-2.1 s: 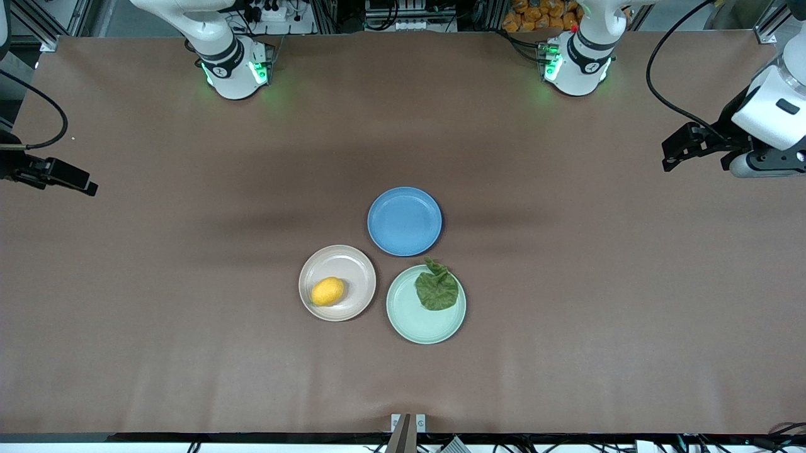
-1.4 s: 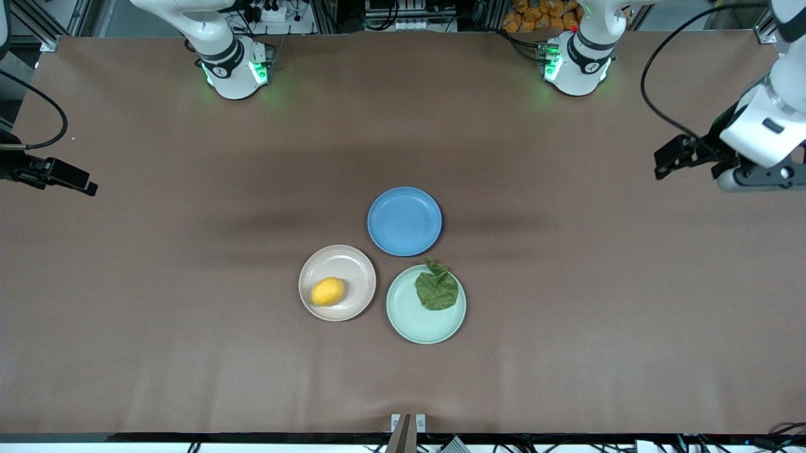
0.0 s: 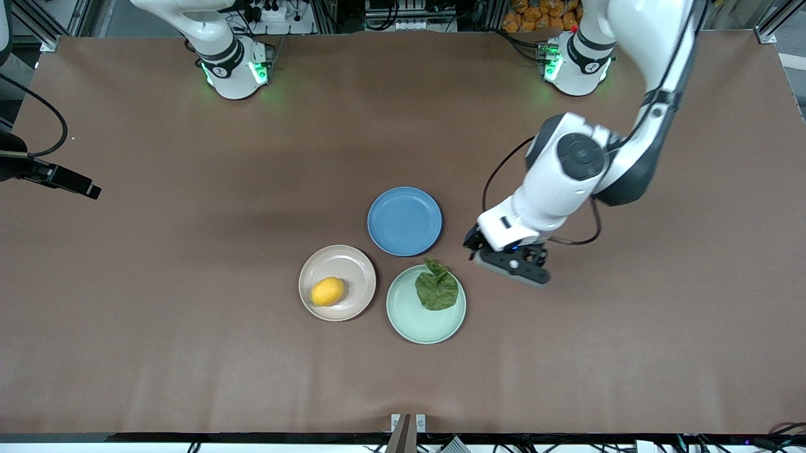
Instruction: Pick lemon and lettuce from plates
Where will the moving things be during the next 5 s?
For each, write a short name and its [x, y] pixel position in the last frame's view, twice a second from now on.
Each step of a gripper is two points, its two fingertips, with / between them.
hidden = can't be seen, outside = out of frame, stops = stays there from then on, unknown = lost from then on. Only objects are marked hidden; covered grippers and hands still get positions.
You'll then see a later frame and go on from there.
robot's left gripper: [474, 258]/[513, 273] [436, 266]/[470, 284] [426, 279]/[457, 297] [424, 282]/[454, 300] [423, 279]/[452, 297] [427, 283]/[449, 297] [429, 286]/[446, 298] [429, 290]/[444, 300] [433, 294]/[441, 300] [431, 291]/[441, 297] [436, 294]/[436, 294]
robot's right gripper: [55, 183]/[98, 194] [78, 184]/[114, 203] [154, 202]/[185, 228] [196, 223]/[220, 254] [250, 258]/[269, 291] [270, 271]/[286, 304] [295, 282]/[311, 313] [306, 284]/[322, 314] [316, 281]/[332, 310] [321, 281]/[337, 309] [324, 286]/[336, 306]

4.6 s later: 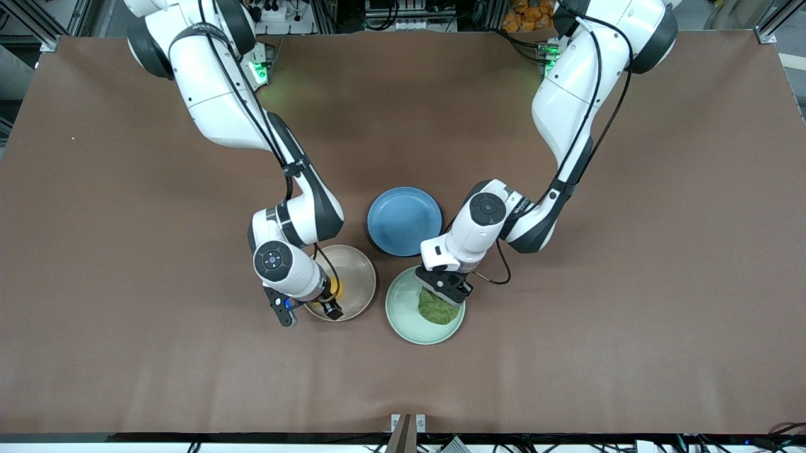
yellow lemon: [327, 292] [325, 294] [299, 291] [271, 287] [227, 275] [192, 259] [175, 259] [177, 254] [185, 253] [191, 252] [192, 252]
green lettuce leaf: [438, 301] [438, 301] [475, 296] [516, 292] [577, 285] [605, 285] [599, 289] stops
robot's left gripper: [431, 291]/[440, 297] [436, 295]/[437, 295] [447, 292]/[447, 292] [506, 289]/[507, 289] [580, 287]/[581, 287] [611, 290]/[612, 290] [606, 294]/[633, 301] [627, 280]/[673, 290] [655, 250]/[708, 262] [675, 231]/[730, 236] [692, 199]/[749, 202]
robot's right gripper: [322, 282]/[338, 309] [323, 288]/[334, 306] [311, 288]/[322, 307] [278, 284]/[292, 303] [222, 275]/[240, 290] [186, 256]/[206, 268] [174, 258]/[195, 266] [170, 254]/[190, 259] [182, 254]/[202, 258] [183, 254]/[208, 259] [176, 254]/[206, 260]

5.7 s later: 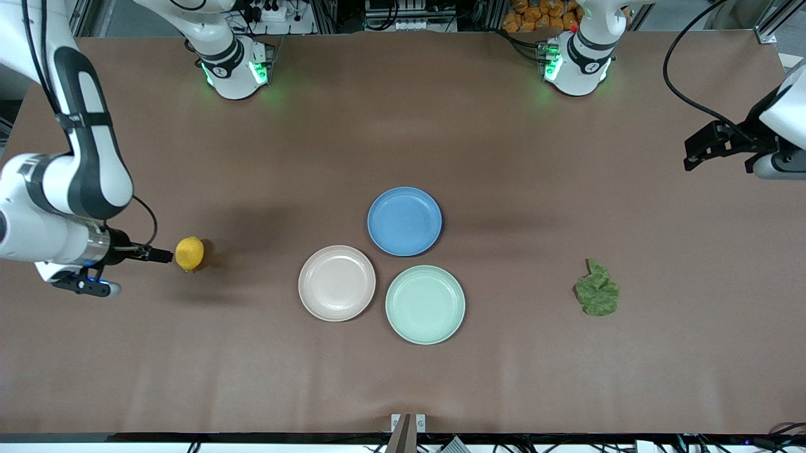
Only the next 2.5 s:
robot's right gripper: [137, 251]/[170, 258] [111, 236]/[149, 241] [70, 207]/[113, 210] [43, 180]/[90, 183] [39, 180]/[87, 184] [34, 182]/[82, 186]

